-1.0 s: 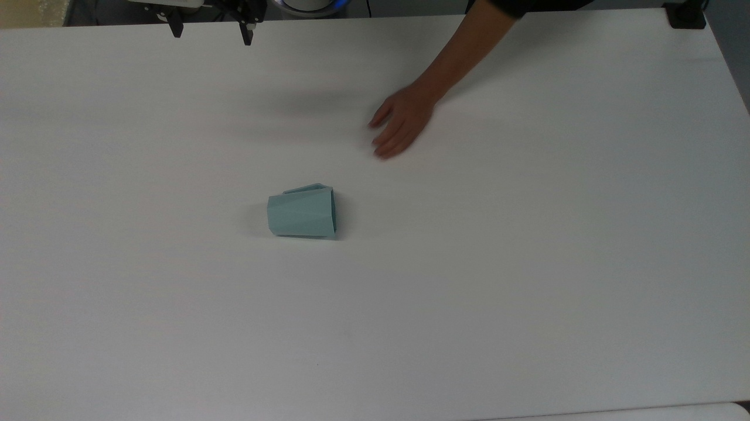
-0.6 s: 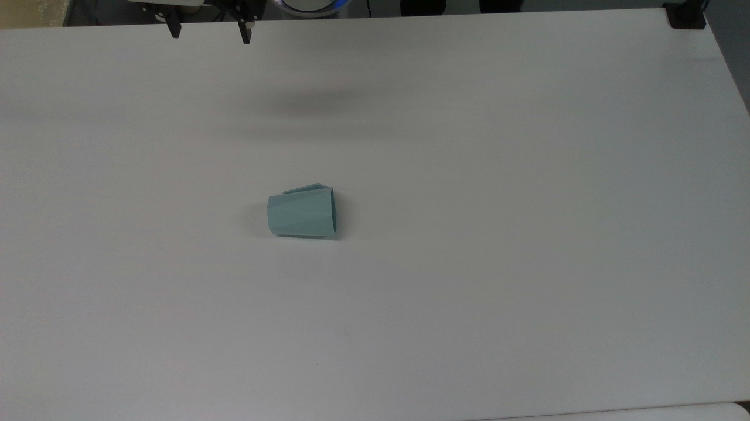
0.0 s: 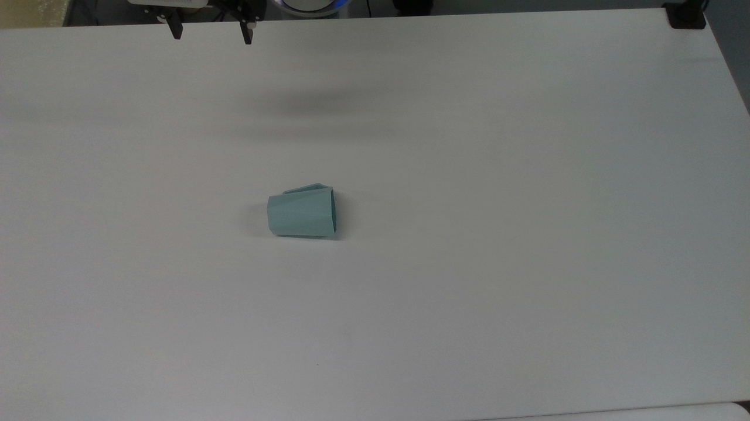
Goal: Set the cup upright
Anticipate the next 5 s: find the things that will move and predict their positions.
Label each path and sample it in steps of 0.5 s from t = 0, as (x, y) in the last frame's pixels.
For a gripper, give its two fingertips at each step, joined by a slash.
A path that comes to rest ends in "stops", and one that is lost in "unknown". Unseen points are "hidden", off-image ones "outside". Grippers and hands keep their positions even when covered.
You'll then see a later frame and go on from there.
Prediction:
teal faceted cup: (302, 212) (302, 212) (302, 212) (302, 212) (300, 213) (298, 214) (296, 213) (293, 213) (296, 196) (298, 152) (277, 124)
robot gripper: (177, 39)/(248, 43) (259, 82)/(327, 88) (303, 124)/(358, 145) (317, 158)/(357, 181) (306, 180)/(337, 202) (288, 189)/(314, 207) (285, 199)/(303, 211) (284, 205)/(294, 211) (284, 188)/(290, 192) (274, 143)/(281, 146) (251, 118)/(258, 120)

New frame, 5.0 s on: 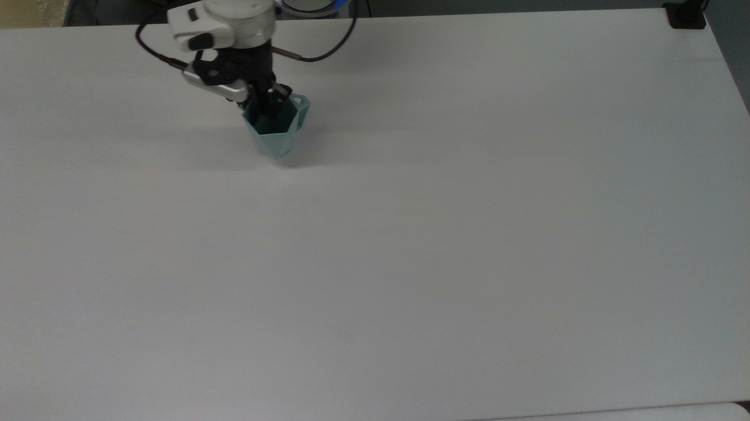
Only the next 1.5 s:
robot gripper: (251, 118)/(258, 120) (256, 125)/(263, 127) (258, 130)/(268, 134) (239, 98)/(283, 112)

